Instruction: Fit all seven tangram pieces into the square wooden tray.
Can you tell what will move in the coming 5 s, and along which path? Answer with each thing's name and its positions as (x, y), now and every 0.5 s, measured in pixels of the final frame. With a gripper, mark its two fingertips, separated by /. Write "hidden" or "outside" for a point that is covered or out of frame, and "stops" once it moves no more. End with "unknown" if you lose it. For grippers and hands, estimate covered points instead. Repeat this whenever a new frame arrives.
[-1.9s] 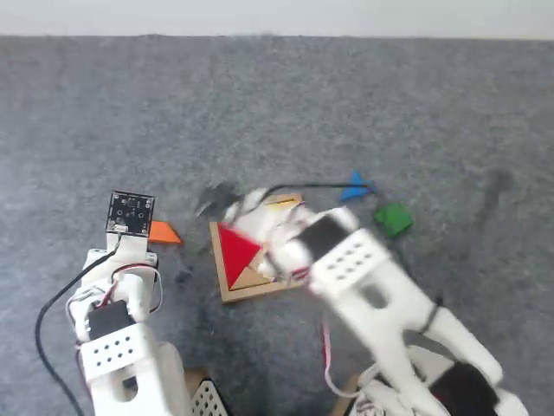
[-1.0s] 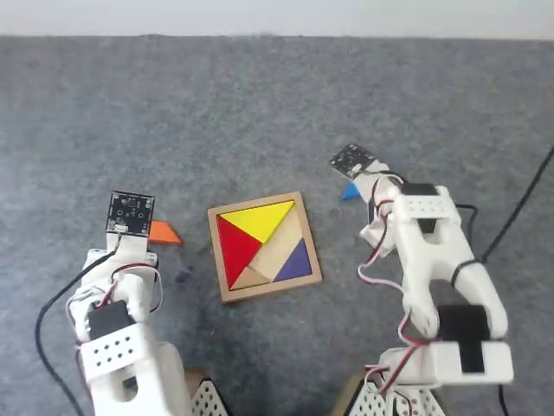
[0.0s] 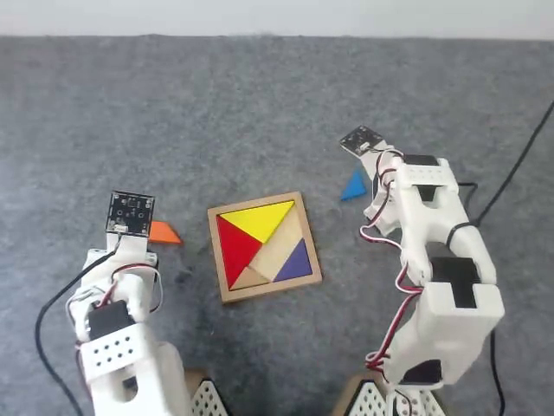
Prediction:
green square piece: hidden (399, 222) hidden hidden hidden hidden (267, 262) stops
right gripper: (385, 231)/(407, 211) (390, 231)/(410, 211) (333, 226)/(352, 205) (281, 259)/(299, 238) (259, 273)/(277, 251) (271, 264)/(291, 241) (329, 217)/(352, 200) (340, 194)/(369, 187) (333, 191)/(364, 191) (336, 179)/(366, 183) (334, 183)/(363, 184)

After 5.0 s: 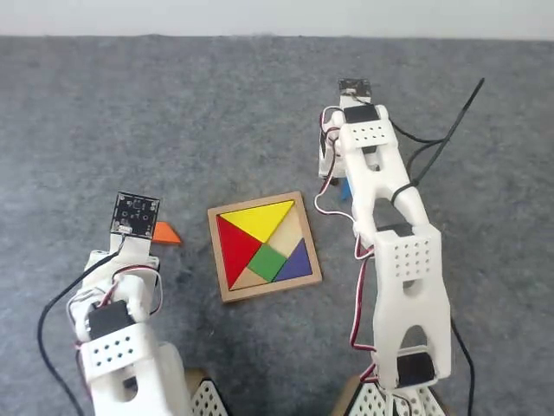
small blue triangle piece: (351, 188) (350, 190) (349, 185) (329, 191) (306, 209) (292, 230) (278, 251) (268, 257) hidden (285, 237) hidden
right gripper: (334, 183)/(363, 184) (337, 188)/(361, 184) (337, 184)/(359, 178) (319, 192)/(337, 181) (299, 212)/(315, 199) (286, 234)/(301, 220) (273, 255)/(287, 240) (265, 264)/(280, 249) (283, 255)/(299, 240) (286, 246)/(300, 231) (285, 247)/(296, 230)

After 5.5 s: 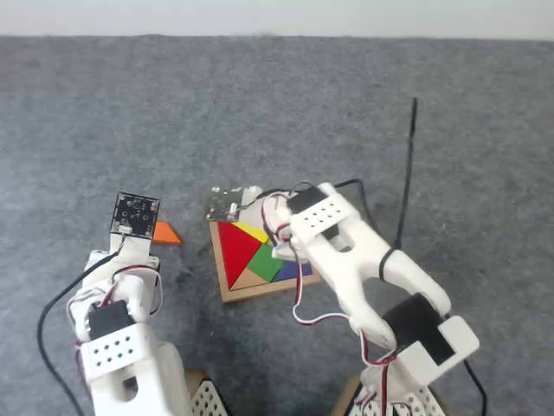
right gripper: (284, 249)/(291, 229) (283, 247)/(290, 227) (283, 246)/(289, 226) (282, 244)/(287, 224) (278, 242)/(287, 223) (278, 241)/(287, 222) (280, 244)/(287, 224) (279, 245)/(284, 226) (278, 250)/(279, 230) (278, 246)/(282, 227) (285, 225)/(297, 212)

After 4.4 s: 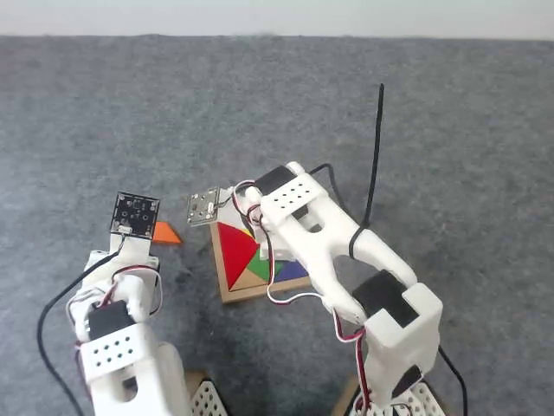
small blue triangle piece: hidden hidden hidden (285, 231) (288, 231) (293, 231) (293, 231) hidden (282, 240) (280, 244) (275, 243)
right gripper: (276, 250)/(278, 231) (286, 227)/(297, 211) (280, 219)/(299, 214) (274, 227)/(296, 222) (292, 226)/(311, 220) (314, 221)/(329, 215) (293, 232)/(307, 225) (285, 239)/(297, 231) (283, 236)/(293, 229) (274, 248)/(284, 239) (276, 247)/(286, 239)

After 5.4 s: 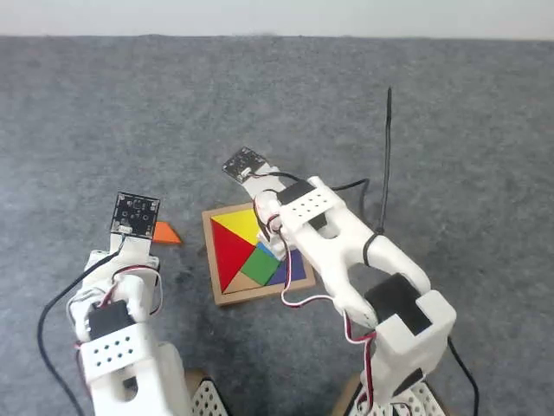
left gripper: (128, 265)/(143, 267) (119, 254)/(148, 252) (111, 244)/(152, 237) (128, 234)/(152, 211) (129, 242)/(154, 218) (135, 246)/(161, 221) (138, 245)/(157, 225) (136, 245)/(153, 225) (133, 247)/(157, 219) (138, 246)/(167, 216) (143, 247)/(170, 221)
right gripper: (278, 247)/(288, 238) (314, 245)/(325, 238) (350, 244)/(362, 238) stops

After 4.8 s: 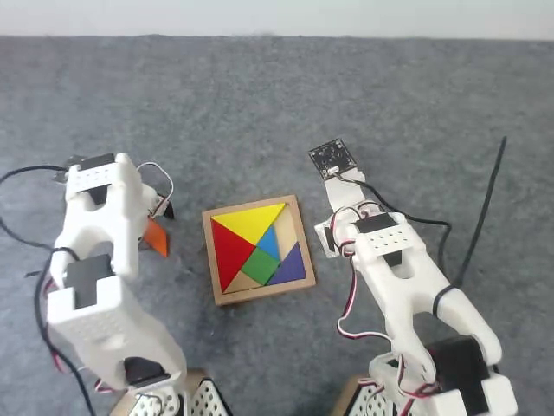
left gripper: (142, 247)/(172, 218) (143, 246)/(167, 227) (138, 246)/(154, 234) (129, 248)/(159, 214) (132, 241)/(163, 213) (138, 236)/(158, 218) (133, 239)/(150, 226) (133, 240)/(156, 216) (139, 243)/(169, 210) (138, 250)/(172, 217) (135, 253)/(169, 221)

